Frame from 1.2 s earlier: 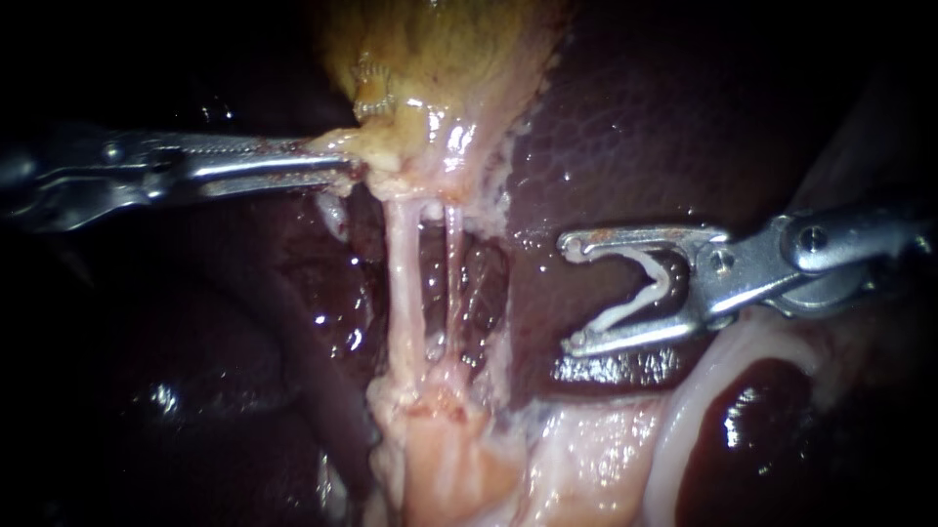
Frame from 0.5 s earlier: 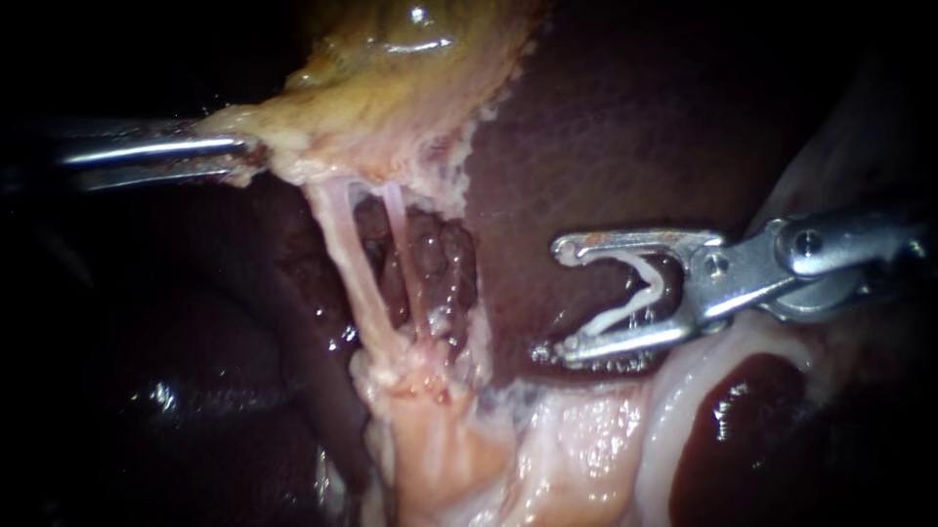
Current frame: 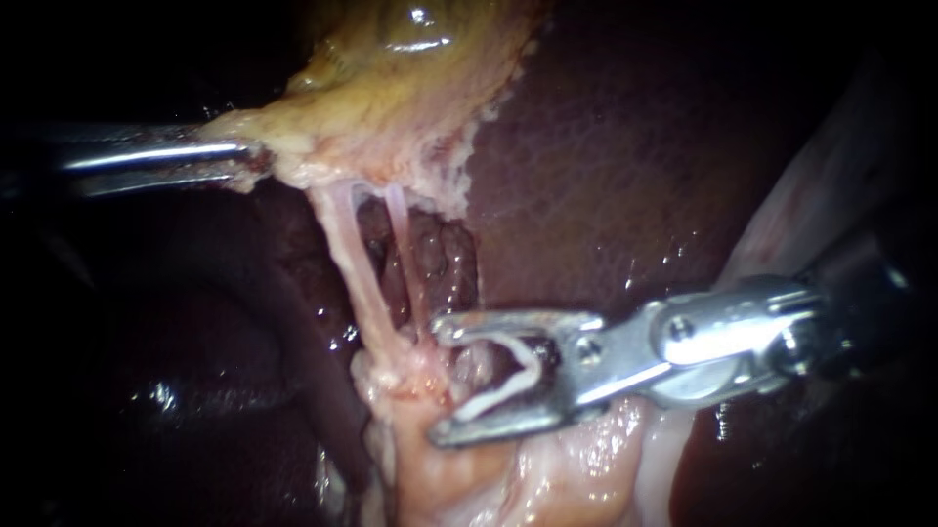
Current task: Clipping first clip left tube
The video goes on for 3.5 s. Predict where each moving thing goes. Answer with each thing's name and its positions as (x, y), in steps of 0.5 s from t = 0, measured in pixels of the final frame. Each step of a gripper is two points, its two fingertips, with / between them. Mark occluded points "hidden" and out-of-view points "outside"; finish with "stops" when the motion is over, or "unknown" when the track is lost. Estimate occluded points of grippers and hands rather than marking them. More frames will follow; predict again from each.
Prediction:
white surgical clip: (500, 373) (445, 363) (417, 337) (375, 365) (368, 398) (363, 408) (358, 404) (358, 399)
thick pale pink tube: (356, 278) (356, 279) (359, 279) (356, 287) (349, 301) stops
right gripper: (440, 328)/(434, 436) (387, 324)/(381, 424) (363, 300)/(357, 395) (320, 327)/(310, 422) (306, 362)/(298, 453) (301, 380)/(294, 449) (299, 391)/(293, 423) (298, 388)/(295, 411)

